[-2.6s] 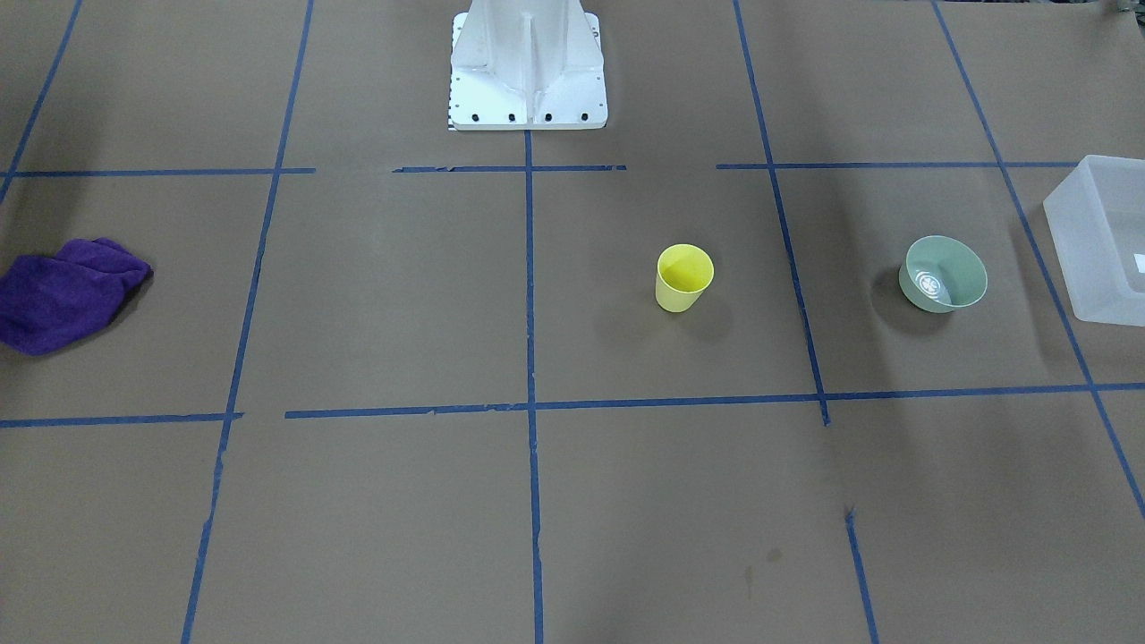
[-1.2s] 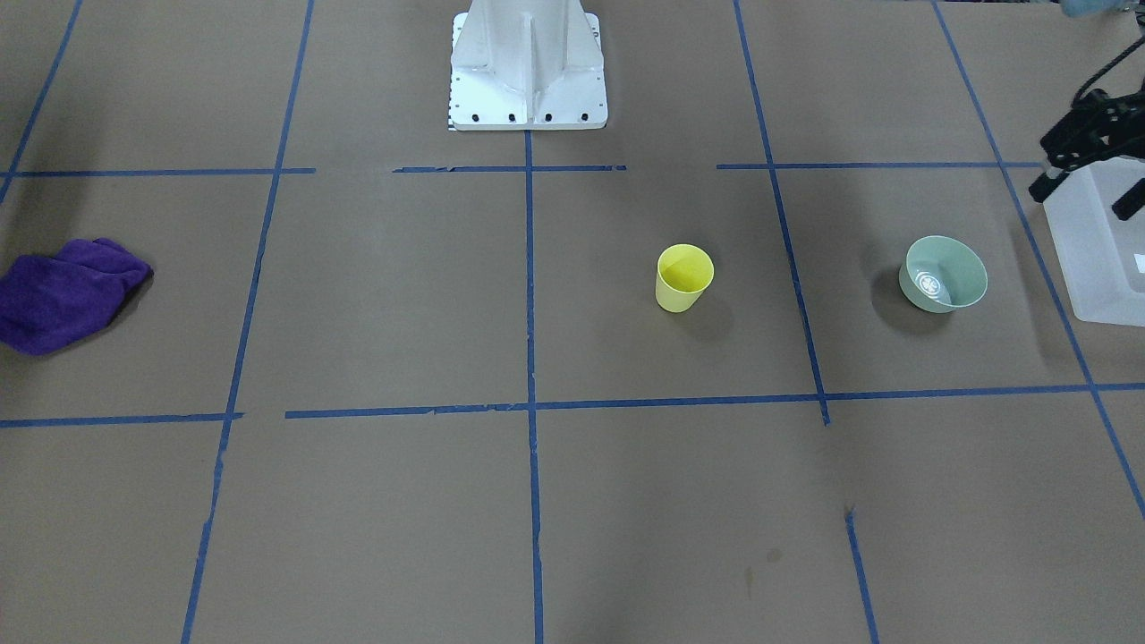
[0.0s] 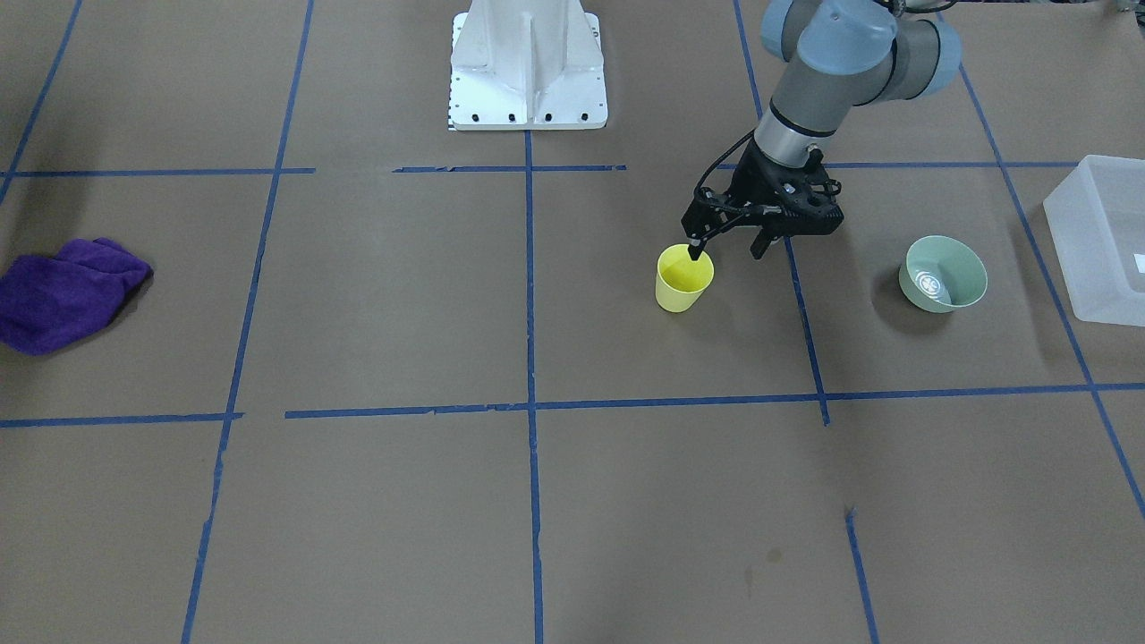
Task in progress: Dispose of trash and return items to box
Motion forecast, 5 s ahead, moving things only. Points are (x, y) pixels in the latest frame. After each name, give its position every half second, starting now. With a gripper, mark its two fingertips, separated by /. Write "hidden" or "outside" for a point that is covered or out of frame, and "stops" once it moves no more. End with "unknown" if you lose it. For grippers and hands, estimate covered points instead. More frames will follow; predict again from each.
yellow cup: (683, 277) (683, 277) (683, 277) (684, 277) (740, 273) (805, 273) (885, 280) (965, 287) (1016, 291) (1022, 290) (1050, 293)
robot's left gripper: (754, 255)/(696, 255) (737, 268)/(681, 269) (727, 269)/(681, 270) (708, 276)/(702, 276) (735, 263)/(733, 263) (840, 273)/(837, 273) (944, 283)/(941, 283) (1032, 291)/(1029, 290) (1055, 294)/(1052, 293) (1061, 293)/(1058, 293) (1065, 292)/(1061, 291)
robot's right gripper: outside outside outside outside outside outside (25, 246)/outside (112, 272)/(46, 273) (146, 287)/(82, 287) (141, 287)/(89, 287) (125, 286)/(101, 286)

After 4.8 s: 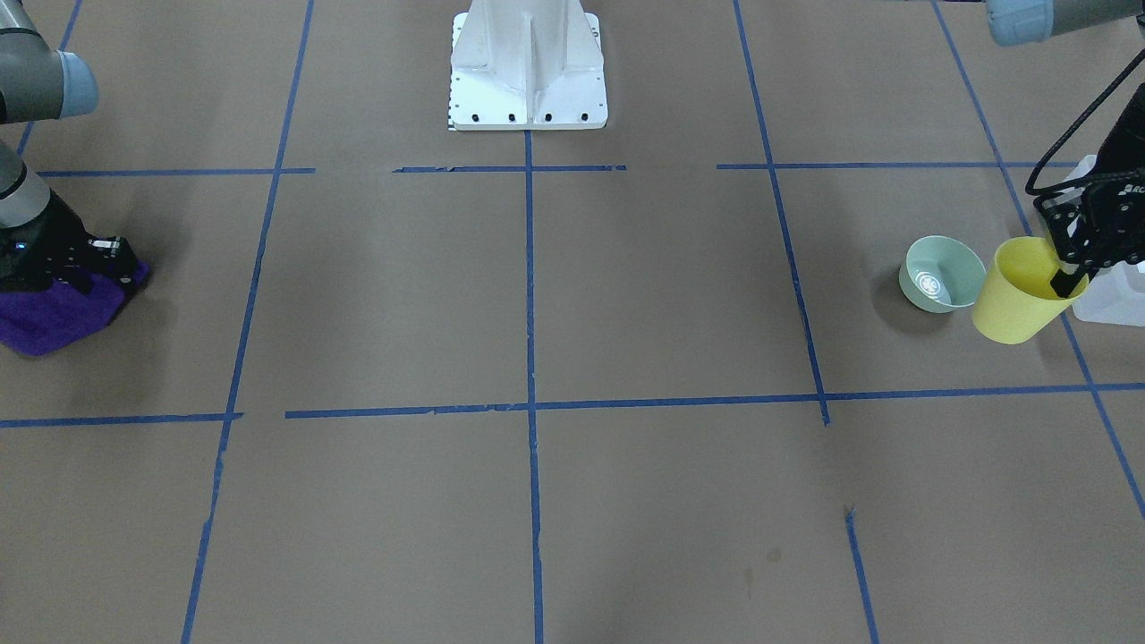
yellow cup: (1025, 290) (1078, 297) (1130, 305) hidden hidden hidden (1136, 234) (1126, 235) (1116, 236) stops
purple cloth: (66, 295) (85, 292) (104, 289) (75, 271) (44, 249) (23, 225) (2, 202) hidden hidden hidden hidden
robot's left gripper: (1063, 292)/(1060, 292) (1068, 291)/(1065, 290) outside outside outside outside outside outside (1143, 244)/(1132, 242) outside/(1117, 238) outside/(1143, 210)
robot's right gripper: (137, 286)/(88, 286) (113, 282)/(110, 282) (91, 257)/(89, 257) (48, 238)/(45, 238) outside outside outside outside outside outside outside

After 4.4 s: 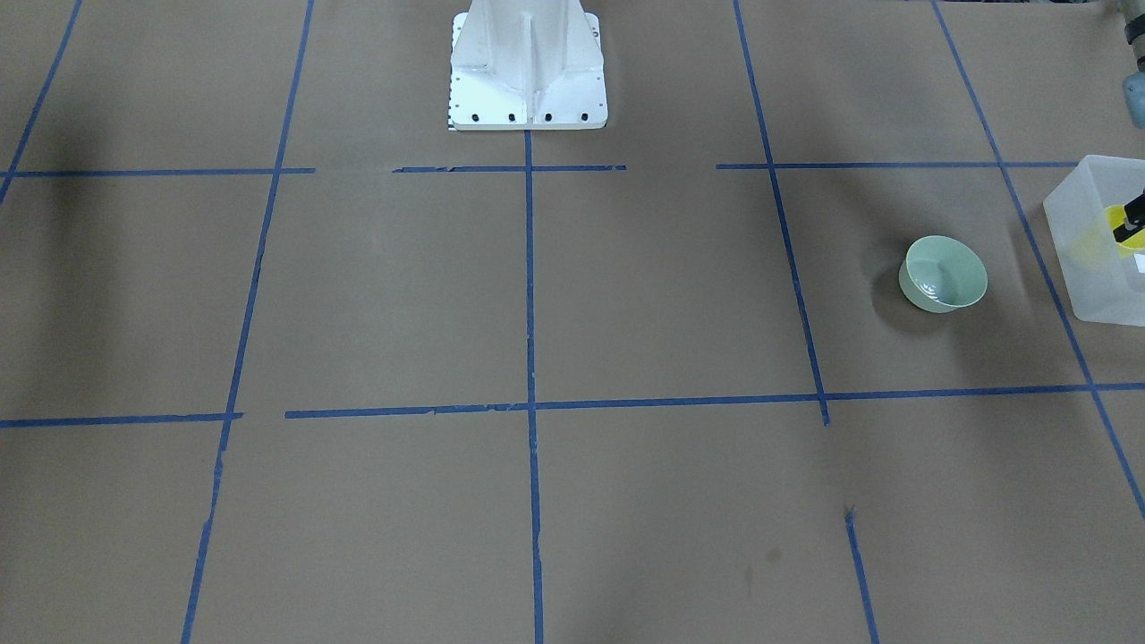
pale green bowl: (943, 274) (943, 274) (943, 274) (943, 274) (943, 274) (943, 274) (941, 268) (933, 250) (925, 232) (973, 233) (1065, 251)
robot's left gripper: outside/(1118, 240) outside/(1126, 219) outside outside (1117, 246)/(1057, 237) (1036, 259)/(986, 254) (993, 267)/(955, 264) (963, 275)/(961, 275) (950, 247)/(949, 247) (977, 230)/(975, 230) (1102, 257)/(1100, 257)

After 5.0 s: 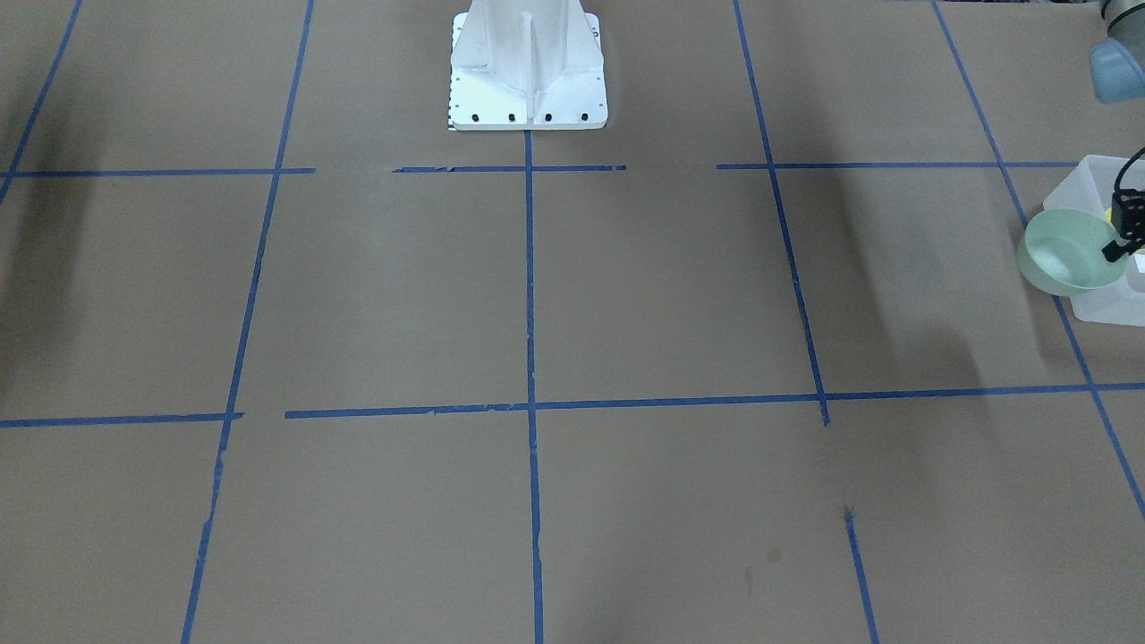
robot's left gripper: (1112, 259)/(1110, 259) outside outside outside outside outside outside outside outside outside outside

